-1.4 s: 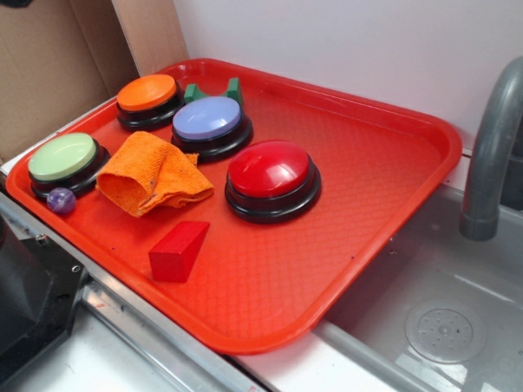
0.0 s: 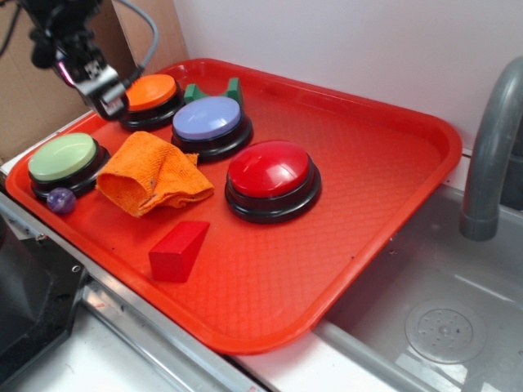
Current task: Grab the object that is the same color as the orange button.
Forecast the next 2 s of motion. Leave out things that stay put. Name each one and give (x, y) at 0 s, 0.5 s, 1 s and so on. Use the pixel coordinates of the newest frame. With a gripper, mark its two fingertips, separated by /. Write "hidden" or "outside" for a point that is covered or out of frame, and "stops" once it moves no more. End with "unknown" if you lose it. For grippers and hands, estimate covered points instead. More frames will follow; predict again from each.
robot's right gripper: (90, 82)/(120, 107) (134, 137)/(158, 165) (147, 152)/(166, 177) (148, 163)/(159, 176) (143, 150)/(153, 158)

